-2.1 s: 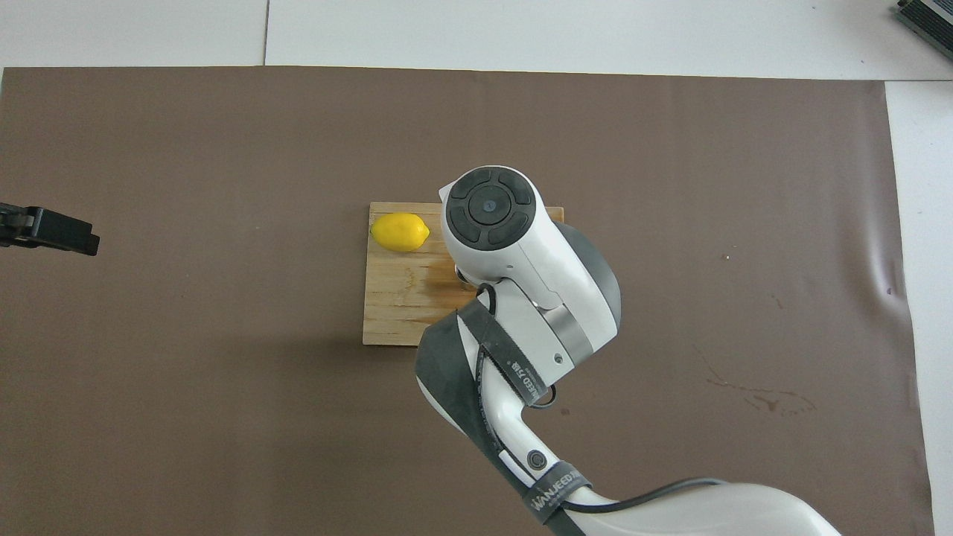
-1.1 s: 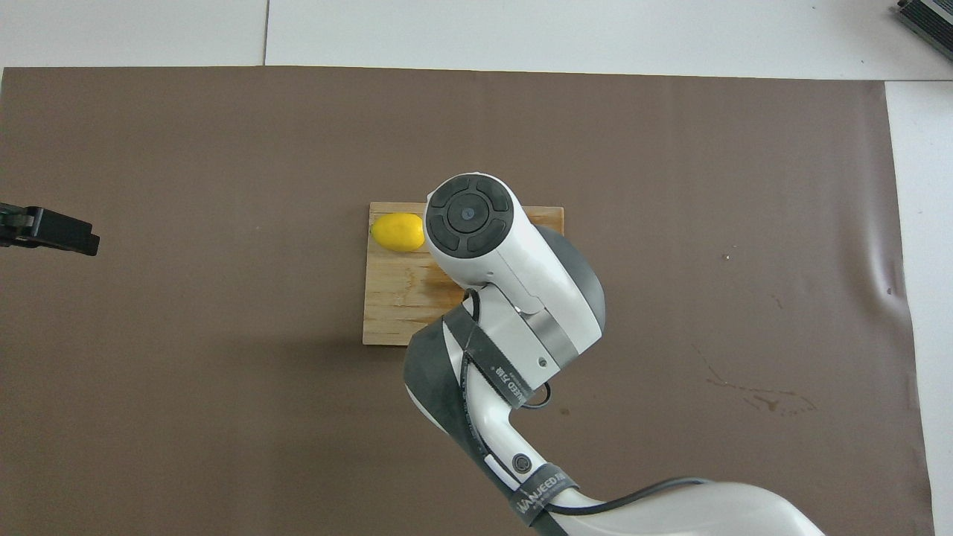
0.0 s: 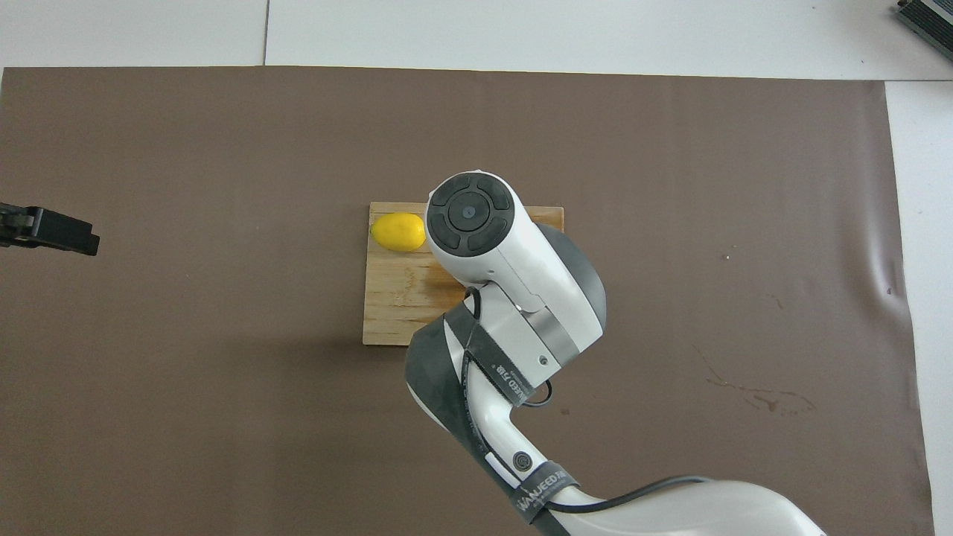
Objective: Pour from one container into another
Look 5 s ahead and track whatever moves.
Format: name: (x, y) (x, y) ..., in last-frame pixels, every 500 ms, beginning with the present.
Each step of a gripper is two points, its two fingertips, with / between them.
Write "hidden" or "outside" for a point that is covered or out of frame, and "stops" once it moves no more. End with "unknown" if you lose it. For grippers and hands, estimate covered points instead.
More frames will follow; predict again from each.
small clear glass: hidden hidden hidden (575, 192) (688, 178) (756, 201) (781, 245) (756, 251) (744, 252) stops
robot's right gripper: (505, 261)/(494, 290) (504, 262)/(493, 291) (506, 246)/(494, 275) (569, 198)/(555, 226) (695, 169)/(687, 198) (768, 196)/(764, 226) (770, 232)/(768, 262) (745, 238)/(742, 264) (733, 237)/(730, 263) stops

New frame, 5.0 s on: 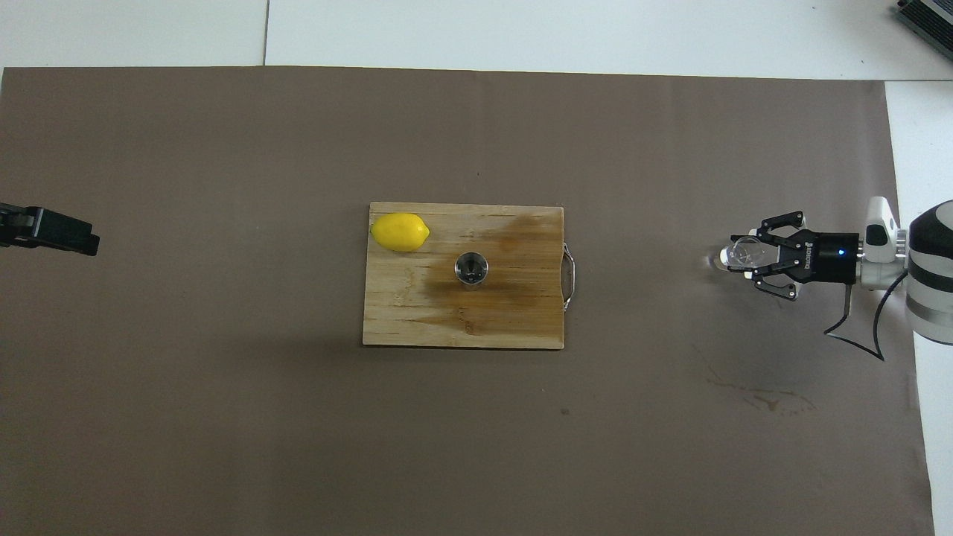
robot's right gripper: (732, 239)/(729, 265) (733, 240)/(729, 265) (738, 230)/(732, 275) (757, 202)/(746, 256) (781, 199)/(760, 252) (811, 205)/(761, 238) (851, 201)/(781, 213) outside/(890, 241) outside/(900, 264) outside/(881, 266) (945, 262)/(858, 265)

